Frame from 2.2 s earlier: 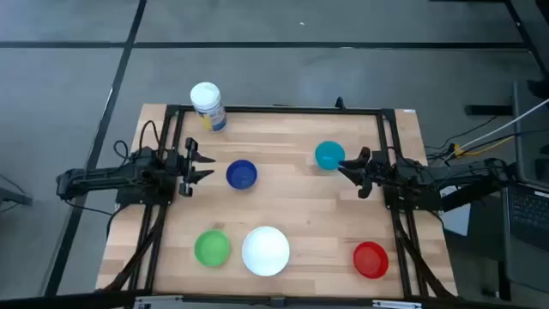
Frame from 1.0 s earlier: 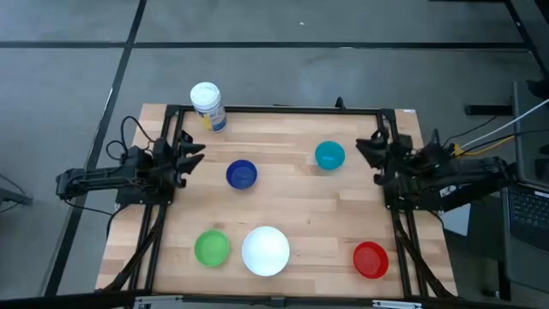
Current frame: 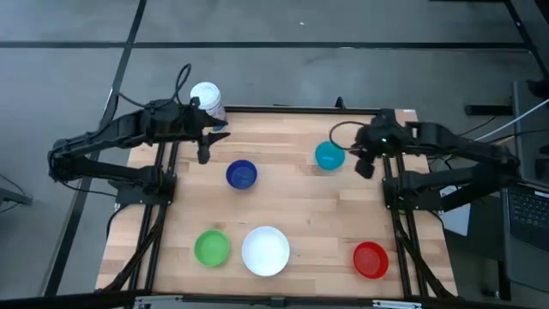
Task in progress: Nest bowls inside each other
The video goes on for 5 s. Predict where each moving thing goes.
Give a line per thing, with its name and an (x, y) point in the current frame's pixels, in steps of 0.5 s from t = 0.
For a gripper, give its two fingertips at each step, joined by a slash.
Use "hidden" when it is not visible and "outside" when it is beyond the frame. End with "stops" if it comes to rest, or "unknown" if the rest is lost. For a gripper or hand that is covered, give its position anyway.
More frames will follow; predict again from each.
teal bowl: (329, 155) (329, 155) (329, 155) (329, 155) (329, 155) (329, 155) (321, 171) (294, 197) (273, 239) (266, 247) (269, 254)
robot's left gripper: (227, 124)/(229, 133) (211, 117)/(213, 126) (210, 118)/(212, 127) (207, 119)/(209, 128) (208, 119)/(210, 128) (208, 120)/(210, 129) (208, 120)/(210, 129) (207, 119)/(210, 128) (205, 118)/(208, 127) (205, 120)/(208, 129) (198, 119)/(200, 128)
robot's right gripper: (348, 153)/(350, 148) (334, 143)/(336, 140) (332, 146)/(335, 143) (337, 144)/(340, 141) (336, 147)/(340, 144) (333, 152)/(336, 150) (327, 165)/(327, 165) (296, 190)/(296, 190) (272, 227)/(272, 227) (268, 236)/(268, 236) (266, 240)/(268, 236)

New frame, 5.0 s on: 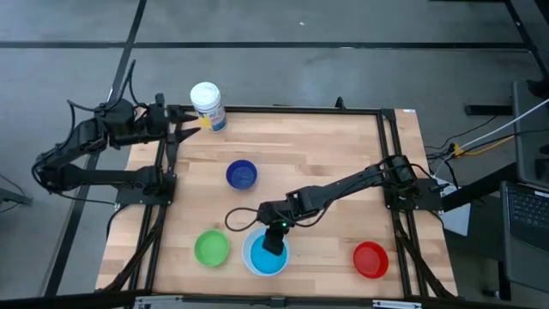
red bowl: (371, 260) (371, 260) (371, 260) (371, 260) (371, 260) (371, 260) (371, 256) (371, 255) (371, 255) (371, 254) (360, 247)
robot's right gripper: (266, 240)/(268, 236) (264, 239)/(267, 232) (267, 224)/(271, 218) (309, 219)/(312, 211) (356, 233)/(358, 227) (378, 250)/(380, 244) (374, 248)/(376, 242) (370, 251)/(372, 246) (368, 241)/(372, 234) (370, 240)/(373, 235) (366, 242)/(367, 241)

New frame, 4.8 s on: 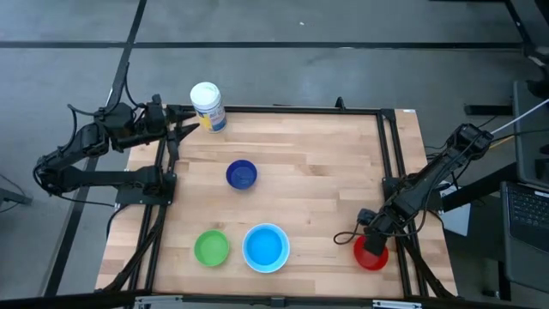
red bowl: (371, 252) (344, 239) (316, 240) (288, 241) (270, 242) (268, 243) (266, 244) (264, 247) stops
robot's left gripper: (197, 115)/(200, 124) (196, 114)/(200, 123) (196, 115)/(200, 124) (198, 120)/(201, 128) (198, 124)/(200, 133) (198, 125)/(200, 134) (198, 125)/(200, 134) (198, 125)/(200, 134) (198, 125)/(200, 134) (199, 126)/(201, 135) (199, 132)/(201, 141)
robot's right gripper: (375, 241)/(375, 241) (347, 227)/(347, 227) (305, 224)/(305, 224) (271, 229)/(271, 229) (267, 235)/(267, 235) (268, 231)/(268, 231) (268, 232)/(268, 232) (265, 234)/(265, 231) (267, 238)/(268, 233) (266, 238)/(268, 231) (265, 219)/(269, 211)

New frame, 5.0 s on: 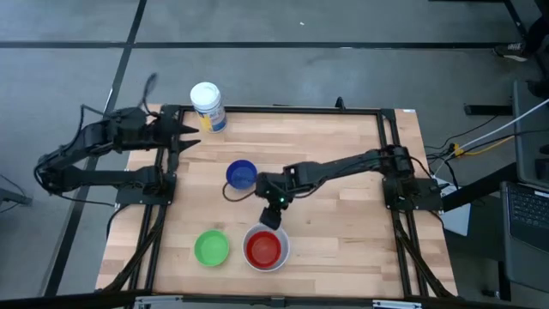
dark blue bowl: (241, 174) (241, 174) (241, 174) (241, 174) (243, 182) (247, 203) (252, 223) (256, 237) (259, 243) (263, 249) (263, 250)
robot's left gripper: (199, 132)/(201, 141) (219, 158)/(220, 165) (234, 164)/(235, 171) (241, 157)/(242, 163) (239, 161)/(241, 166) (253, 181)/(253, 181) (255, 207)/(255, 207) (264, 224)/(264, 224) (268, 231)/(268, 231) (274, 229)/(273, 234) (244, 196)/(245, 203)
robot's right gripper: (265, 219)/(269, 211) (272, 184)/(275, 176) (286, 187)/(290, 176) (291, 191)/(294, 183) (294, 187)/(298, 178) (307, 186)/(310, 179) (313, 179)/(317, 172) (317, 176)/(321, 167) (317, 179)/(321, 170) (318, 184)/(321, 175) (321, 195)/(323, 185)

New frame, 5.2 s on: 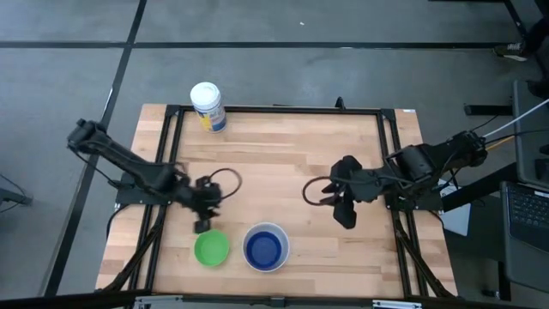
green bowl: (212, 248) (212, 248) (212, 248) (211, 249) (211, 249) (210, 250) (209, 250) (223, 240) (239, 238) (256, 249) (266, 249)
robot's left gripper: (220, 208)/(220, 215) (198, 230)/(197, 236) (213, 236)/(212, 243) (222, 230)/(221, 236) (218, 231)/(217, 238) (218, 233)/(217, 239) (215, 232)/(214, 238) (220, 229)/(220, 231) (246, 215)/(246, 215) (266, 240)/(266, 240) (273, 234)/(273, 234)
robot's right gripper: (322, 201)/(324, 192) (312, 219)/(315, 209) (314, 225)/(317, 215) (320, 215)/(324, 202) (324, 210)/(329, 196) (335, 199)/(338, 188) (337, 197)/(341, 187) (353, 196)/(356, 187) stops

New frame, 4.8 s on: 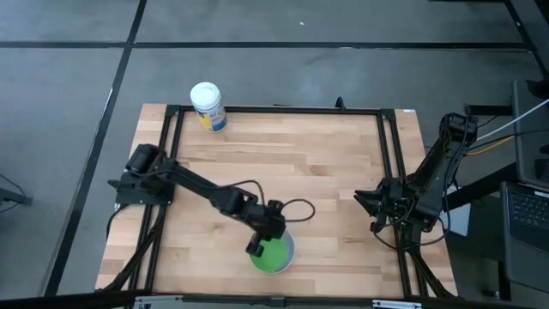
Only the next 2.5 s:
robot's left gripper: (278, 238)/(278, 238) (276, 230)/(274, 234) (289, 188)/(287, 199) (237, 146)/(237, 153) (227, 160)/(227, 166) (228, 163)/(226, 169)
robot's right gripper: (355, 195)/(356, 191) (355, 196)/(356, 191) (355, 195)/(356, 190) (365, 201)/(365, 198) (368, 206)/(368, 203) (362, 197)/(362, 195)

